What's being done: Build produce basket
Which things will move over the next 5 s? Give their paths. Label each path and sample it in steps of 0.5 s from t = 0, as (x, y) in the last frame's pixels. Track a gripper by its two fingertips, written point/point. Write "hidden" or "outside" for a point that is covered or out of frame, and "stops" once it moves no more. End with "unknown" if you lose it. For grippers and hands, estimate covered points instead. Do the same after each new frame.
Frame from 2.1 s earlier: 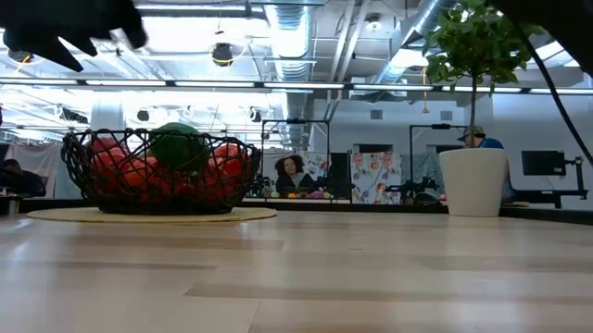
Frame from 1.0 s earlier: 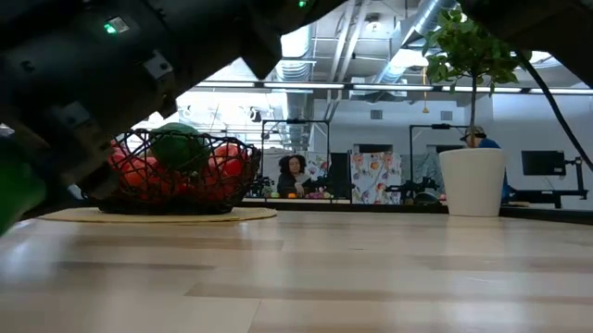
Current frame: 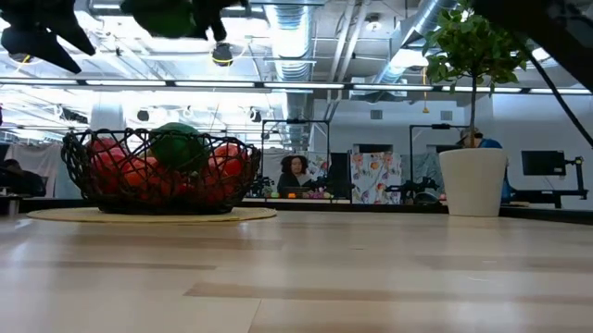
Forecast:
green bell pepper: (162, 13) (173, 134) (163, 144) (163, 140) (163, 139) (163, 139) (163, 139) (163, 139) (163, 139) (164, 141) (165, 147)
robot's left gripper: (80, 74)/(93, 58) (81, 73)/(94, 58) (82, 73)/(94, 59) (83, 71)/(97, 59) (81, 68)/(93, 54) (85, 89)/(89, 67) (120, 44)/(120, 12) (142, 57)/(141, 24) (143, 50)/(134, 14) (150, 75)/(148, 46) (161, 114)/(159, 88)
robot's right gripper: (119, 1)/(149, 29) (138, 115)/(165, 127) (140, 118)/(170, 132) (188, 25)/(210, 50) outside/(276, 12) (295, 8)/(304, 41) outside/(370, 25) (427, 16)/(427, 52) (465, 11)/(455, 54) (443, 62)/(447, 91) (444, 96)/(447, 119)

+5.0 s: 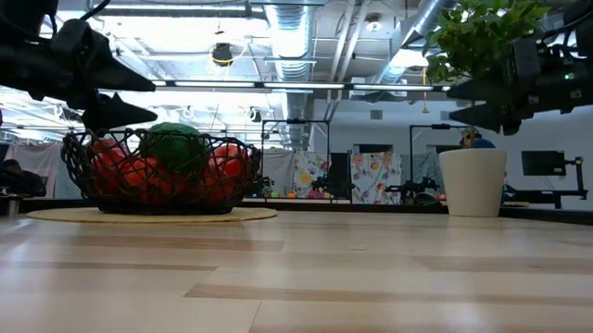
robot's right gripper: (443, 94)/(447, 118) (444, 111)/(448, 126) (444, 126)/(450, 139) stops

